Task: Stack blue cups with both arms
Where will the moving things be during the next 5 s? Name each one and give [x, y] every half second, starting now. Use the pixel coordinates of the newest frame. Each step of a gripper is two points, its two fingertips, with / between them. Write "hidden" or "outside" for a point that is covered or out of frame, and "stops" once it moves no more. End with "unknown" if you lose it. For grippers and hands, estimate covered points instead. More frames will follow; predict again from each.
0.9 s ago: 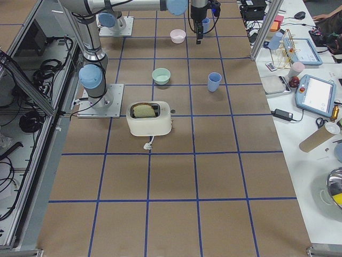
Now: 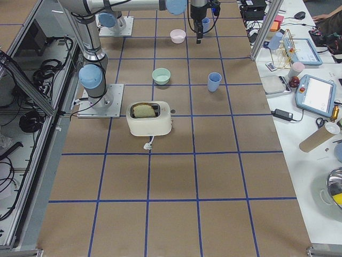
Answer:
blue cup: [205, 25] [205, 25] [205, 25] [205, 25] [205, 25] [201, 31] [195, 40] [189, 49] stops
left gripper: [199, 43]/[199, 41] [199, 44]/[199, 41] [198, 44]/[198, 41] [198, 44]/[198, 41] [198, 44]/[198, 42] [198, 45]/[198, 42] [197, 45]/[197, 42] [197, 45]/[197, 43] [197, 46]/[197, 44] [204, 58]/[204, 55] [216, 75]/[215, 72]
right gripper: outside outside [206, 26]/[206, 23] [206, 26]/[206, 23] [207, 25]/[206, 23] [203, 30]/[203, 28] [198, 37]/[197, 34] [193, 44]/[192, 41] outside outside outside

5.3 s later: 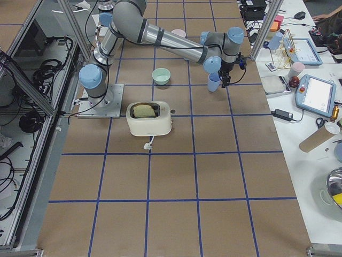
blue cup: [214, 82] [214, 82] [211, 72] [209, 61] [206, 50] [200, 46] [194, 42] [188, 39] [188, 43] stops
left gripper: [224, 88]/[223, 84] [220, 90]/[219, 86] [216, 78]/[215, 75] [212, 64]/[211, 61] [208, 50]/[208, 47] [201, 46]/[201, 43] [195, 42]/[195, 40] [189, 39]/[189, 36] [193, 41]/[193, 38] [197, 42]/[197, 39] [199, 43]/[199, 40]

